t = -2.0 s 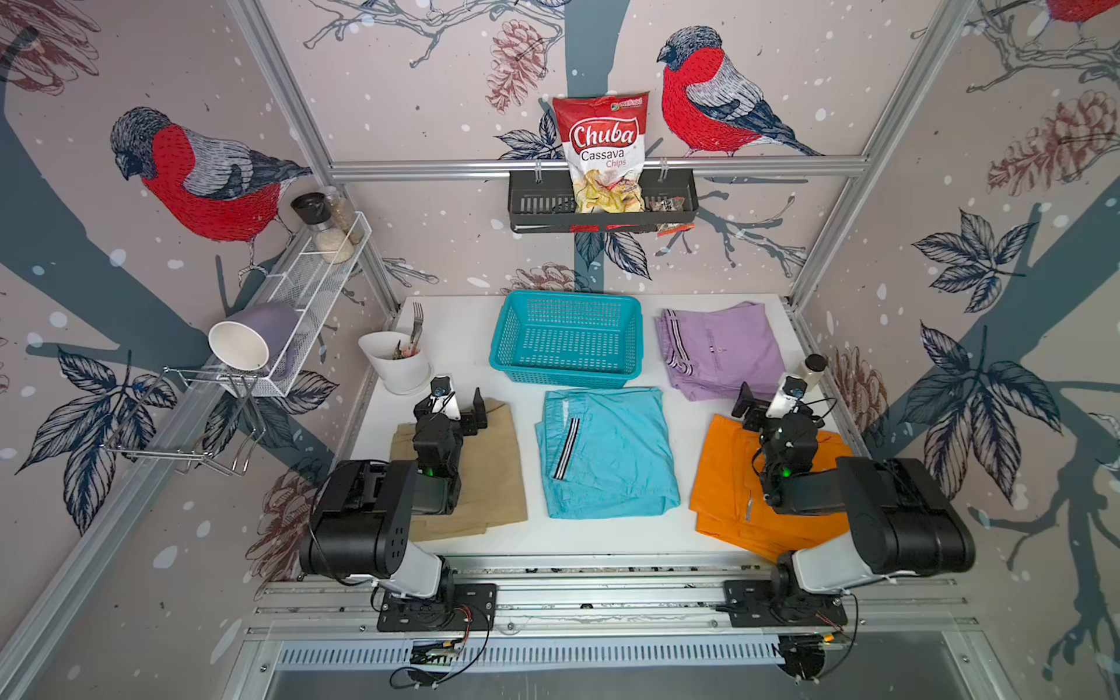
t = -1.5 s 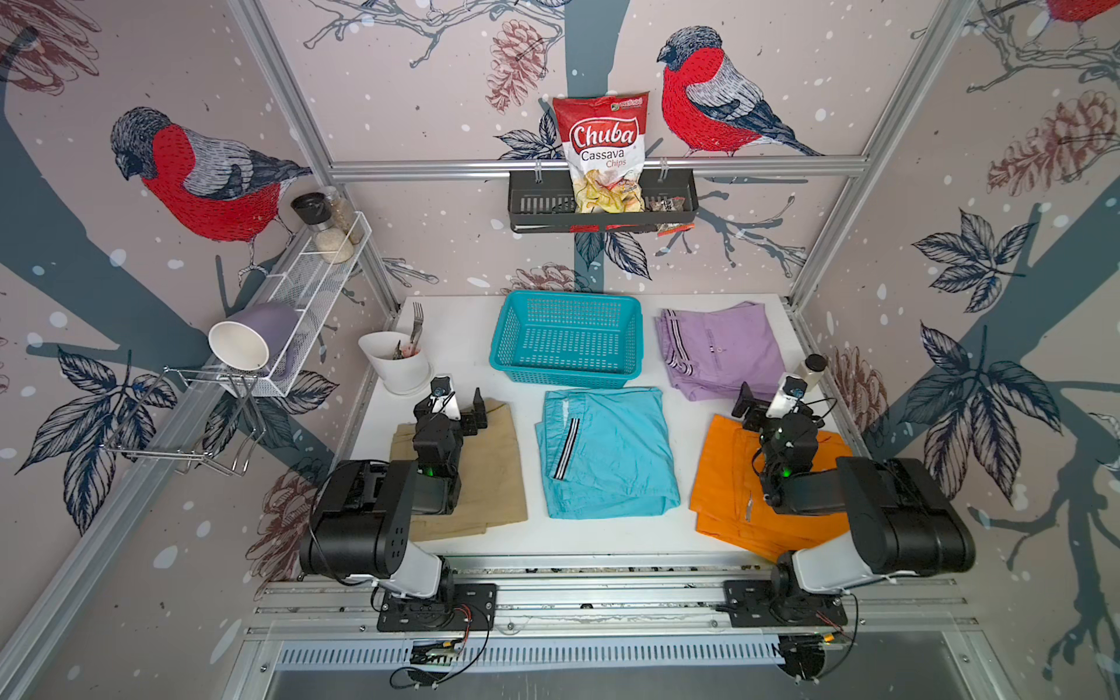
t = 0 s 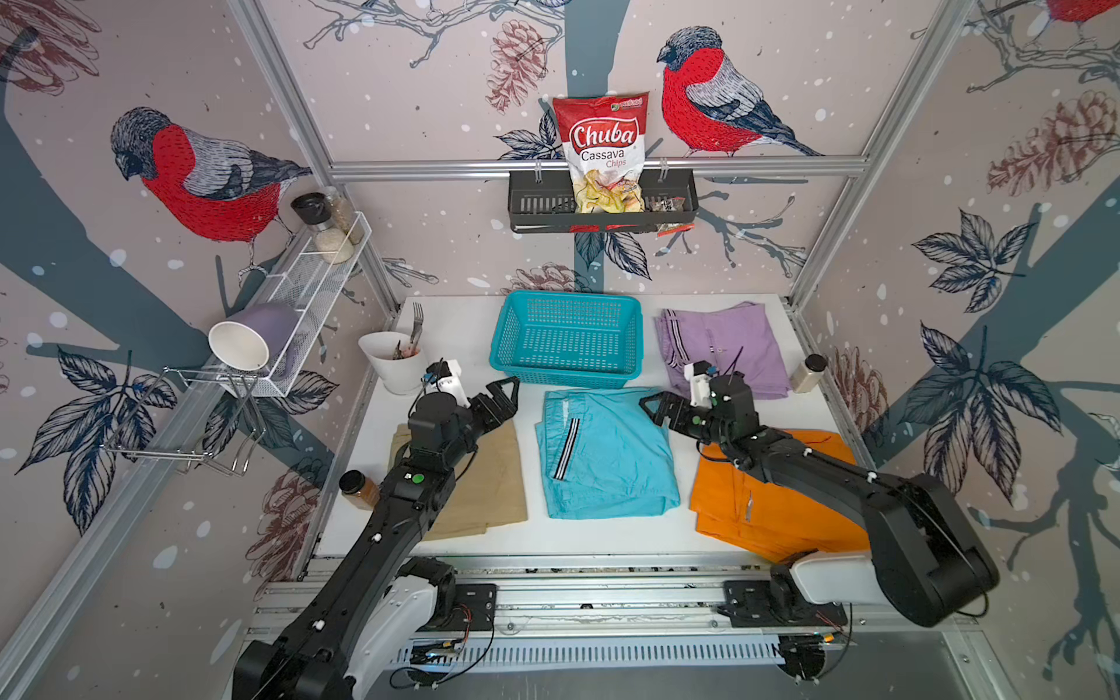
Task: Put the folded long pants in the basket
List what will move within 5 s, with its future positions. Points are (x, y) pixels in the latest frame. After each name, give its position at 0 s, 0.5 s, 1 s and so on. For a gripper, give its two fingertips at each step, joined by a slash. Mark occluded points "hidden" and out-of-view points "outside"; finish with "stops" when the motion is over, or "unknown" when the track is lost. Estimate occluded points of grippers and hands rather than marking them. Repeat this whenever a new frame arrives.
folded turquoise pants: (607, 453) (607, 453) (607, 453) (605, 453) (602, 454) (598, 437) (587, 358) (575, 332) (572, 330) (570, 325) (567, 320)
robot's left gripper: (488, 396)/(516, 379) (528, 457)/(559, 443) (531, 468)/(561, 453) (542, 456)/(571, 442) (559, 454)/(563, 452) (558, 436)/(563, 435) (548, 338)/(554, 336) (543, 324)/(548, 322) (537, 333)/(542, 331) (535, 321)/(540, 319) (530, 330)/(535, 329)
robot's right gripper: (641, 402)/(668, 412) (644, 430)/(676, 441) (647, 437)/(661, 442) (649, 445)/(652, 446) (645, 444)/(648, 445) (638, 432)/(641, 432) (637, 336)/(640, 337) (617, 325)/(620, 326) (606, 333)/(609, 334) (603, 328)/(607, 328) (603, 323)/(607, 323)

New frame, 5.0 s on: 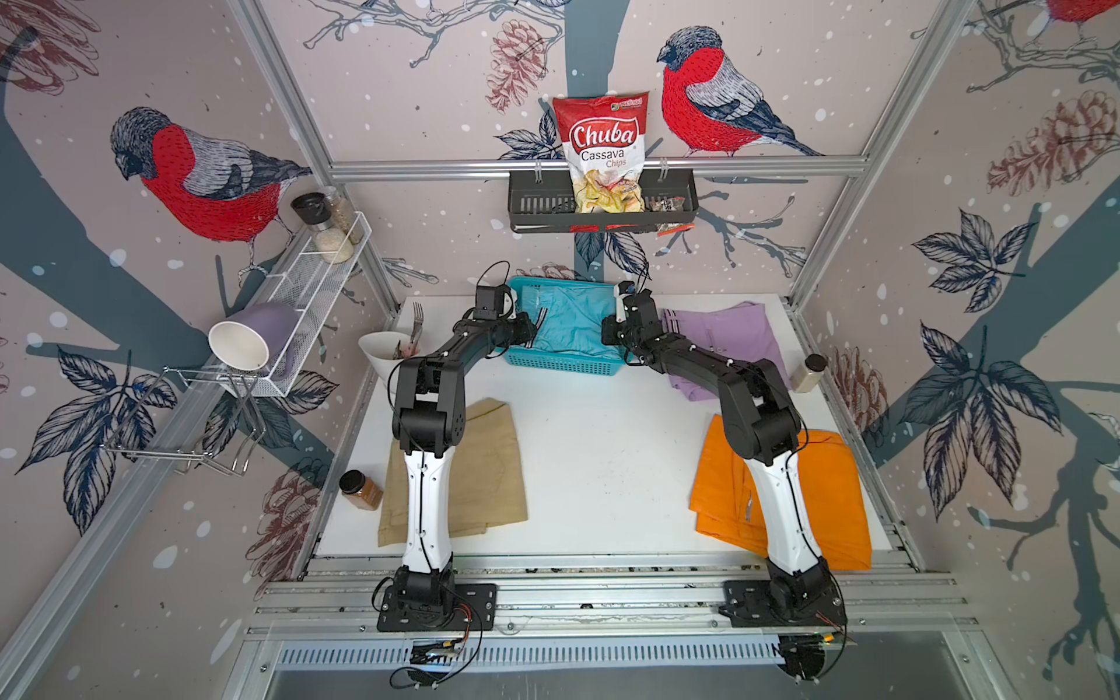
folded khaki pants: (455, 473) (455, 473) (455, 473) (455, 473) (455, 473) (455, 473) (486, 471) (536, 468) (545, 467) (554, 465) (563, 438)
robot's left gripper: (530, 330)/(535, 329) (527, 352)/(531, 349) (528, 344)/(533, 342) (506, 338)/(535, 321) (500, 386)/(531, 366) (467, 436)/(499, 412) (472, 445)/(503, 422) (487, 465)/(518, 445) (494, 476)/(524, 457) (515, 470)/(517, 469) (508, 444)/(513, 441)
robot's right gripper: (603, 323)/(607, 323) (602, 324)/(605, 325) (602, 325)/(606, 325) (596, 317)/(625, 317) (561, 405)/(595, 398) (508, 462)/(536, 454) (535, 465)/(537, 465) (618, 460)/(620, 460) (621, 457)/(623, 457) (614, 453)/(616, 453) (603, 438)/(605, 437)

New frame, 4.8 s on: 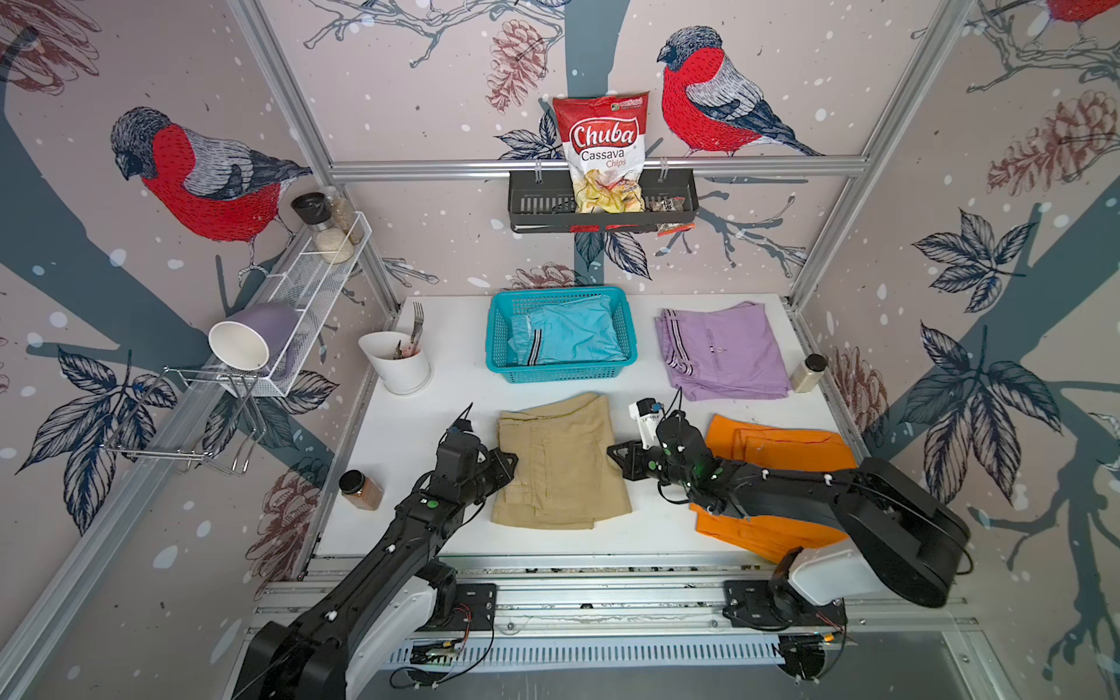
folded khaki pants: (560, 464) (568, 399) (571, 350) (568, 329) stops
robot's left gripper: (511, 461)/(515, 458) (512, 415)/(516, 412) (520, 325)/(524, 322) (526, 333)/(530, 330) (525, 322)/(529, 319) (520, 334)/(523, 330) (522, 322)/(526, 320) (506, 327)/(529, 308) (554, 372)/(586, 361) (634, 469)/(668, 471) (687, 468)/(720, 472)
robot's right gripper: (608, 450)/(610, 450) (606, 398)/(608, 397) (624, 317)/(626, 317) (613, 320)/(615, 321) (606, 318)/(608, 319) (607, 323)/(610, 324) (606, 320)/(609, 321) (599, 317)/(614, 318) (625, 339)/(661, 340) (715, 404)/(753, 412) (721, 404)/(760, 414)

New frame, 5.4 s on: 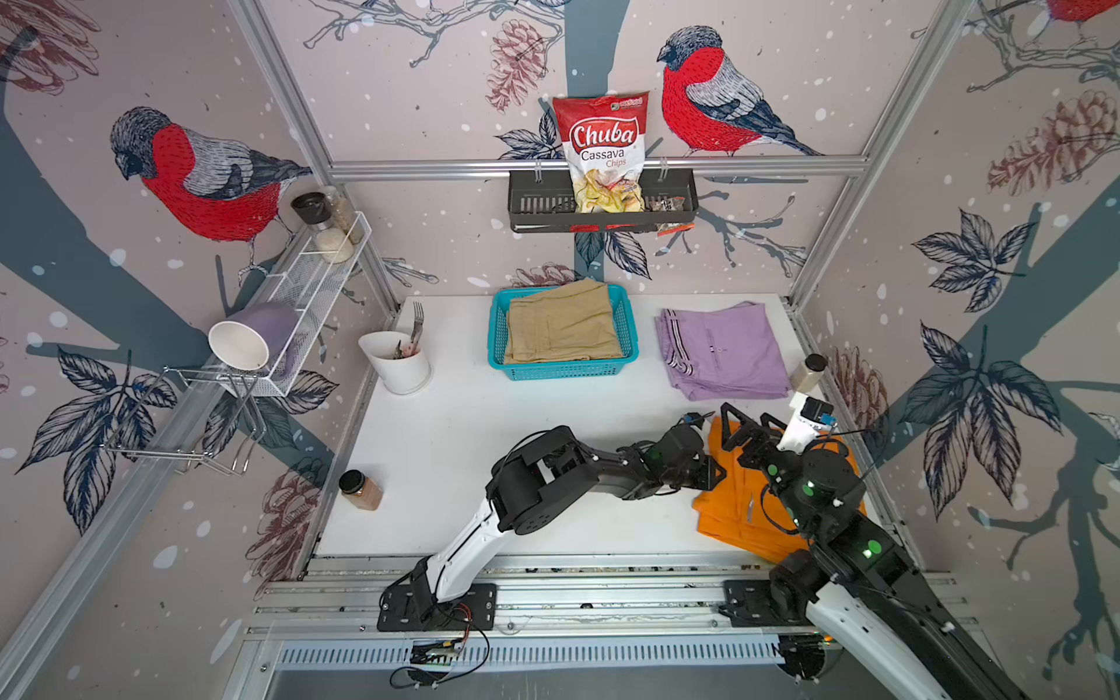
folded orange pants: (781, 492) (713, 486) (611, 462) (609, 462) (600, 446) (587, 387) (578, 330) (569, 322) (564, 316) stops
robot's left gripper: (718, 477)/(726, 478) (637, 477)/(640, 476) (554, 461)/(558, 460) (551, 461)/(555, 460) (550, 450)/(554, 449) (533, 380)/(536, 378) (517, 321)/(520, 319) (518, 319)/(521, 317) (514, 298)/(517, 296) (510, 313)/(513, 311) (507, 323)/(515, 316)
robot's right gripper: (724, 405)/(762, 415) (718, 409)/(755, 418) (682, 427)/(718, 436) (657, 443)/(679, 447) (644, 437)/(648, 437) (649, 355)/(654, 356) (625, 303)/(629, 304) (615, 309)/(620, 310) stops

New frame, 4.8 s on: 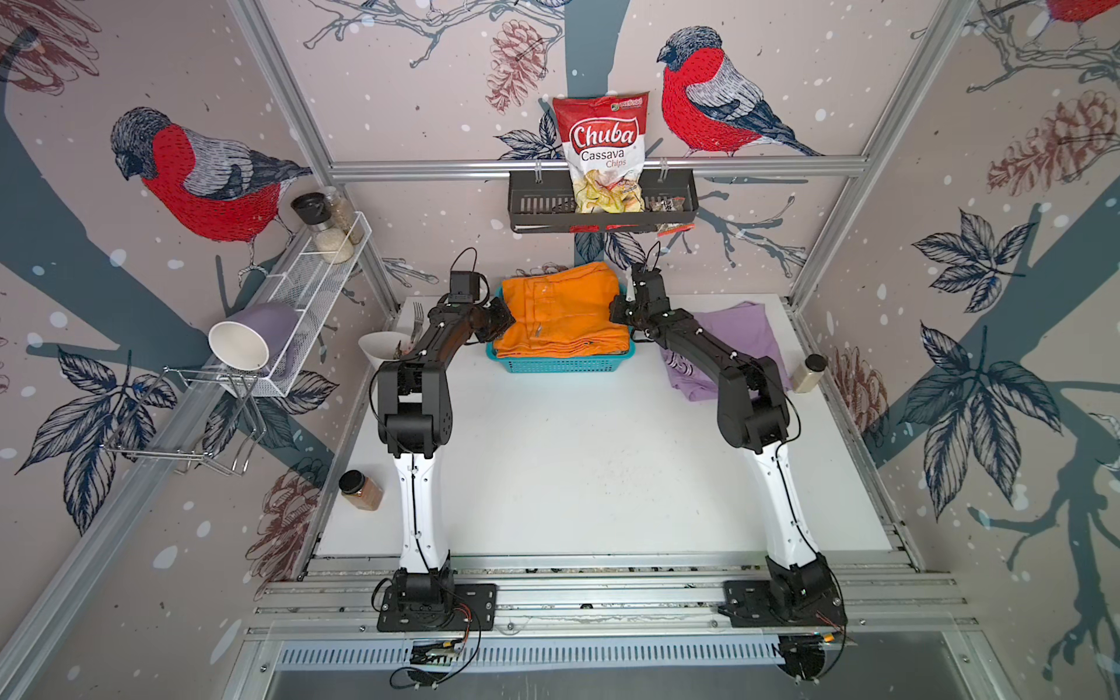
folded purple pants: (721, 352) (721, 352) (721, 352) (721, 352) (718, 359) (697, 411) (684, 437) (678, 443) (669, 447) (618, 454) (598, 459)
robot's left gripper: (510, 321)/(513, 319) (496, 324)/(524, 303) (525, 407)/(558, 395) (540, 454)/(572, 443) (546, 450)/(576, 440) (566, 450)/(595, 442) (588, 447)/(618, 438) (611, 433)/(633, 426) (610, 436)/(613, 435) (561, 439)/(564, 437) (542, 442)/(546, 441)
robot's right gripper: (611, 305)/(615, 306) (611, 297)/(644, 302) (685, 369)/(711, 395) (701, 371)/(714, 402) (704, 397)/(705, 399) (676, 444)/(677, 446) (658, 485)/(660, 486) (652, 486)/(655, 488) (620, 489)/(644, 492) (625, 474)/(646, 469) (659, 451)/(681, 460)

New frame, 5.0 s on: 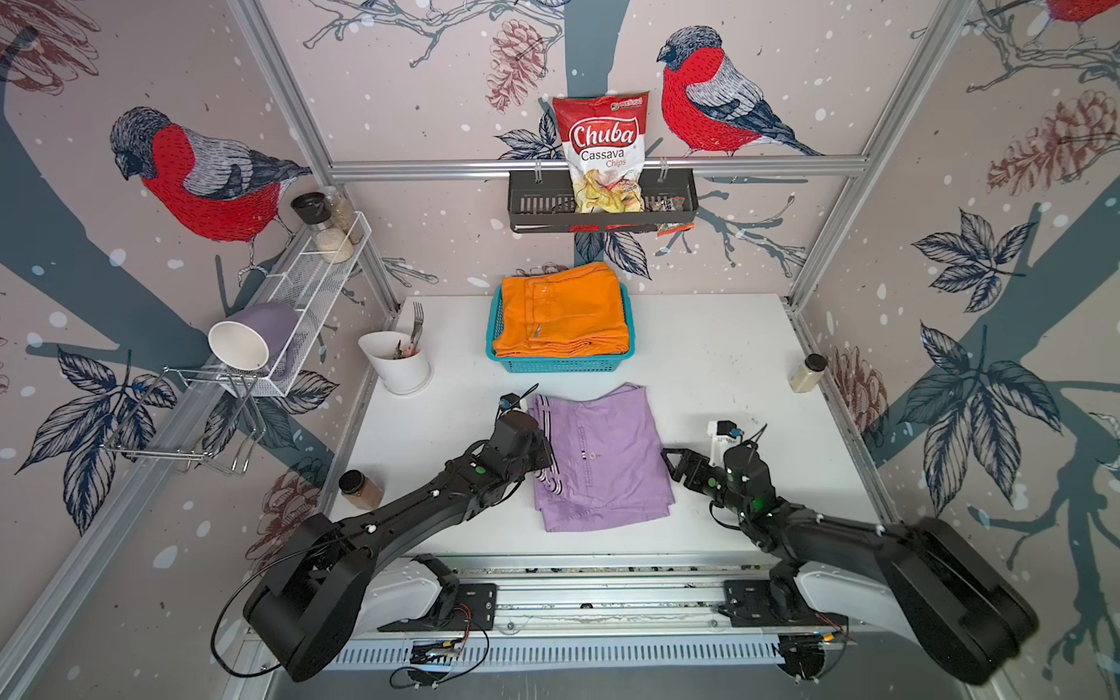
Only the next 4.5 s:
folded purple pants: (599, 459) (591, 460) (582, 423) (577, 367) (570, 325) (564, 315) stops
robot's left gripper: (542, 442)/(546, 441) (535, 443)/(539, 442) (530, 405)/(534, 404) (517, 336)/(520, 335) (516, 296)/(519, 294) (511, 294)/(513, 292) (511, 304)/(514, 301) (464, 335)/(493, 314) (416, 410)/(456, 392) (409, 414)/(449, 398)
robot's right gripper: (662, 452)/(685, 461) (632, 445)/(634, 446) (619, 409)/(621, 409) (642, 338)/(645, 339) (621, 302)/(624, 303) (608, 300)/(610, 300) (610, 298)/(617, 300) (659, 317)/(691, 324) (736, 404)/(782, 415) (764, 381)/(810, 398)

